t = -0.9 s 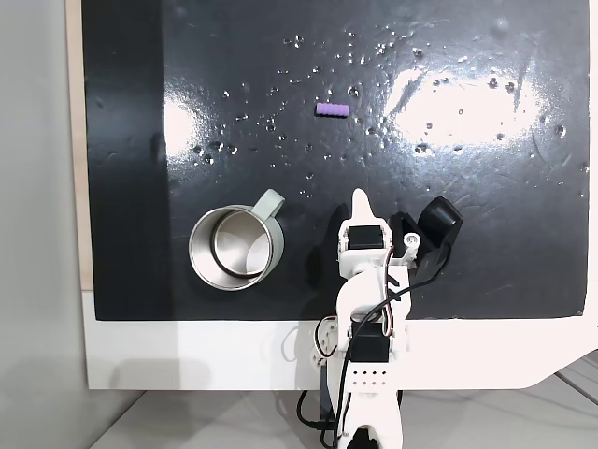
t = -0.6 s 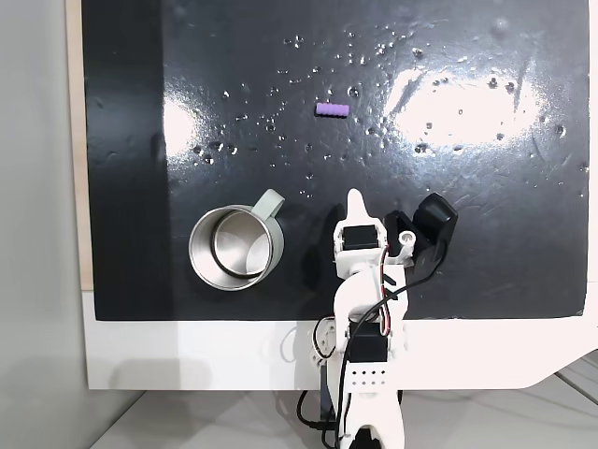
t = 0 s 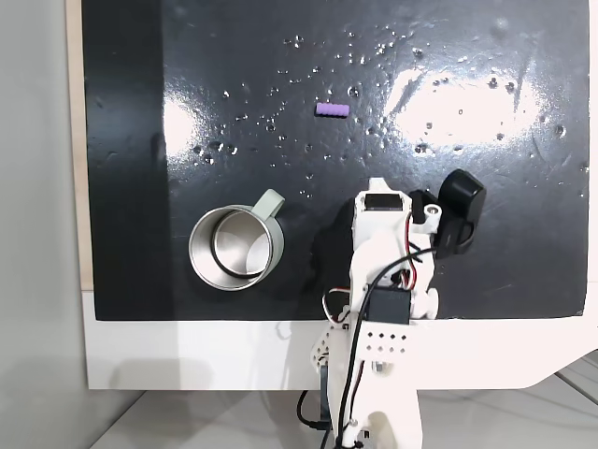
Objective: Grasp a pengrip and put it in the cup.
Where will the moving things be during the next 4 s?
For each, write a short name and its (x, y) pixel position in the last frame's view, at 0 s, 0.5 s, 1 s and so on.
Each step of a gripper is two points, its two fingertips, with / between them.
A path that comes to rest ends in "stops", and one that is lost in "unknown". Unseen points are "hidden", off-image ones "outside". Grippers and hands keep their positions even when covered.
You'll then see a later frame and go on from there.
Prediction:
gripper: (380, 182)/(380, 182) (379, 146)/(379, 146) (362, 125)/(363, 99) (356, 116)/(359, 85) (339, 134)/(340, 104) (340, 132)/(341, 114) (350, 123)/(350, 122) (301, 144)/(301, 142) (267, 208)/(266, 206)

